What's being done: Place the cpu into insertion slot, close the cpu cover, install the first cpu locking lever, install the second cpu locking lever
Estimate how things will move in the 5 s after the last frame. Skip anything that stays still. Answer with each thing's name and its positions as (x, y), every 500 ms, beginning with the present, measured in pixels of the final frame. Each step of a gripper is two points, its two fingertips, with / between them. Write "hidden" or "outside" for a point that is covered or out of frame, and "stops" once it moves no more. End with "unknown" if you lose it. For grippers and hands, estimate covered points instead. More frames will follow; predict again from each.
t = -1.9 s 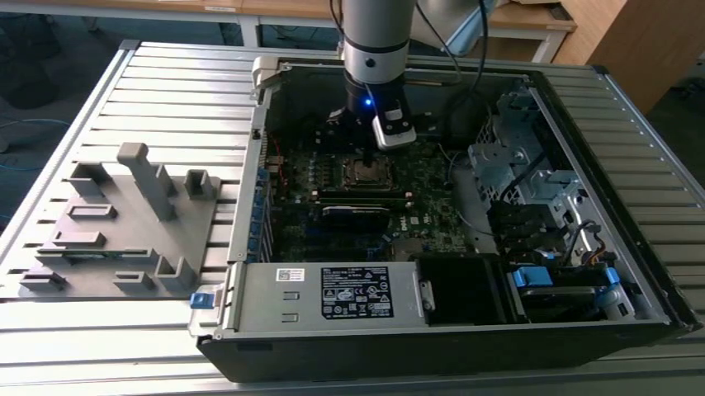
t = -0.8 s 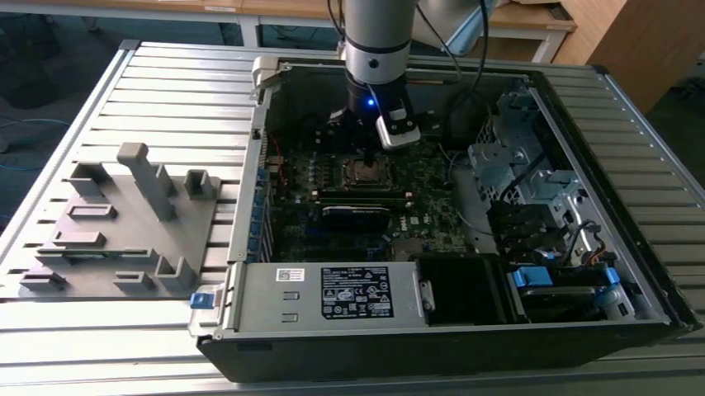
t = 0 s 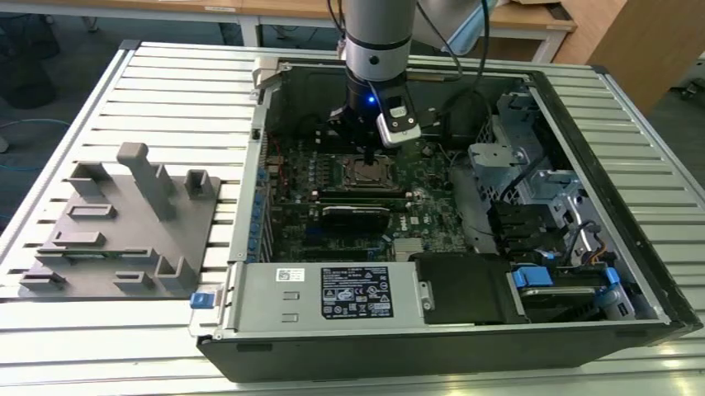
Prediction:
gripper: (370, 162)/(370, 162) (370, 162)/(370, 162) (370, 161)/(370, 161) (372, 155)/(371, 154) (372, 153)/(372, 153) (372, 151)/(372, 151) (372, 150)/(372, 150) (373, 148)/(372, 148) (373, 146)/(373, 146) (374, 141)/(374, 141) (374, 140)/(374, 140)

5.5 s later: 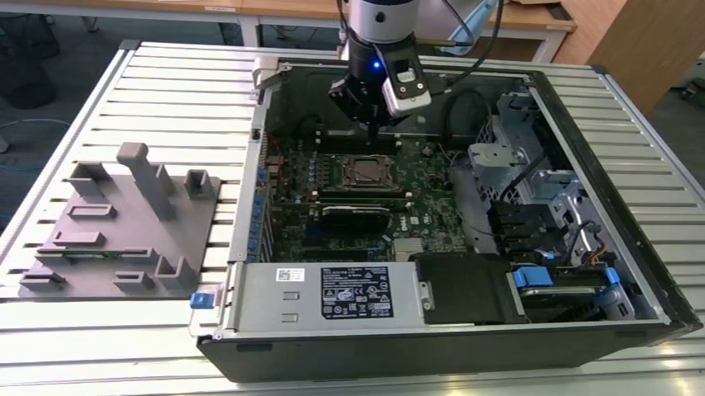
gripper: (374, 141)/(373, 141) (374, 142)/(374, 142) (374, 145)/(374, 145) (375, 148)/(374, 148) (374, 151)/(374, 151) (375, 154)/(374, 154) (374, 157)/(374, 157) (374, 160)/(374, 160) (374, 163)/(374, 163) stops

